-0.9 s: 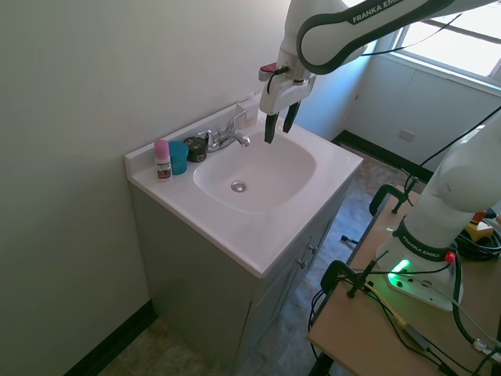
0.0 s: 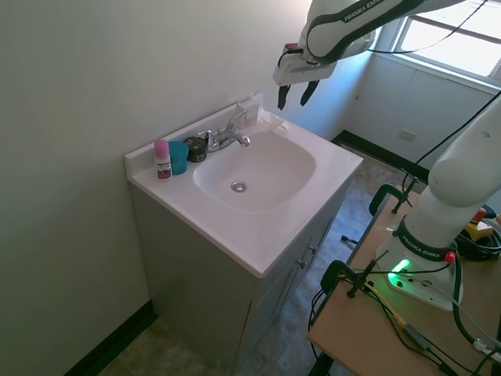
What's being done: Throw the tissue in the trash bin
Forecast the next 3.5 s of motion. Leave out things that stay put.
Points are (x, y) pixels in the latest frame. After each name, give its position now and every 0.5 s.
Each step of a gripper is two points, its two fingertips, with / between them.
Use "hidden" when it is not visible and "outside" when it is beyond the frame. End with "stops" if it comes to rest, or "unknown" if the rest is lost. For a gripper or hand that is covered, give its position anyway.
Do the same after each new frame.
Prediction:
white crumpled tissue: (274, 122) (274, 122) (274, 122) (274, 122) (274, 122) (275, 120) (290, 105) (301, 92)
gripper: (302, 103)/(282, 107) (299, 108)/(279, 112) (284, 111)/(265, 115) (288, 115)/(268, 119) (285, 119)/(271, 122) (280, 119)/(273, 120) (279, 98)/(279, 98) (309, 100)/(309, 100)

